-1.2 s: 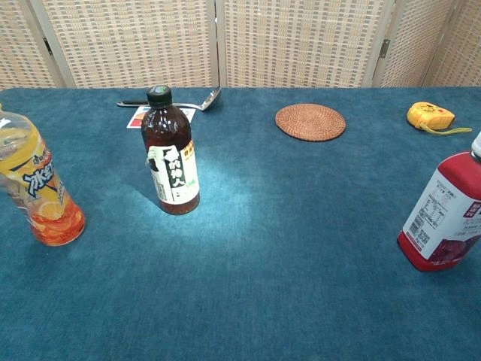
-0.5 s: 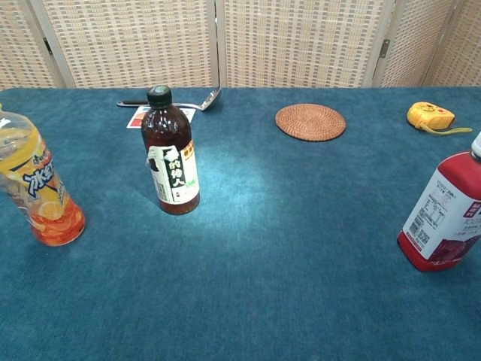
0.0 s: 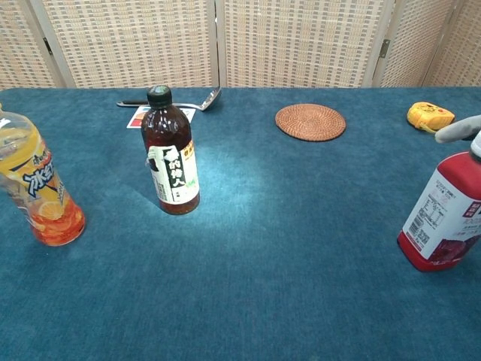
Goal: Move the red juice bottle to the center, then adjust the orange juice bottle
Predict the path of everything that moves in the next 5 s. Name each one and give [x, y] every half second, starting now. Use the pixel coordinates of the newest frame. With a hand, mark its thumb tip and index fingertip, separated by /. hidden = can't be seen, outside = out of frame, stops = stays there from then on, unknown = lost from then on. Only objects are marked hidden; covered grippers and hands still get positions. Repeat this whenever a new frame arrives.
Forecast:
red NFC juice bottle: [451, 208] [446, 205] [439, 195] [406, 155] [364, 118] [319, 127] [298, 138] [292, 147] stops
right robot hand: [479, 235]/[437, 138] [461, 236]/[410, 153] [446, 226]/[410, 169] [405, 185]/[379, 131] [356, 147]/[341, 94] [313, 151]/[305, 100] [292, 159]/[283, 110] [287, 168]/[277, 116] [289, 172]/[270, 95] [321, 160]/[291, 70] [344, 150]/[308, 55]

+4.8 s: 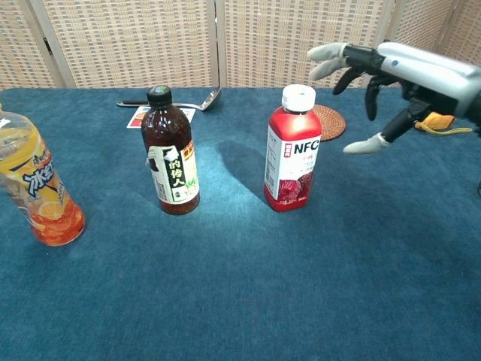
orange drink bottle with yellow cap: [32, 174] [32, 174] [32, 174] [32, 174] [36, 170] [34, 171] [38, 164] [51, 147] [52, 153] stops
left robot hand: outside outside outside [2, 199]/[25, 111] [22, 192]/[41, 115] [34, 185]/[48, 131] [43, 173]/[51, 131] [62, 158]/[65, 117] [63, 164]/[67, 122] [54, 167]/[53, 89] [15, 180]/[11, 93]

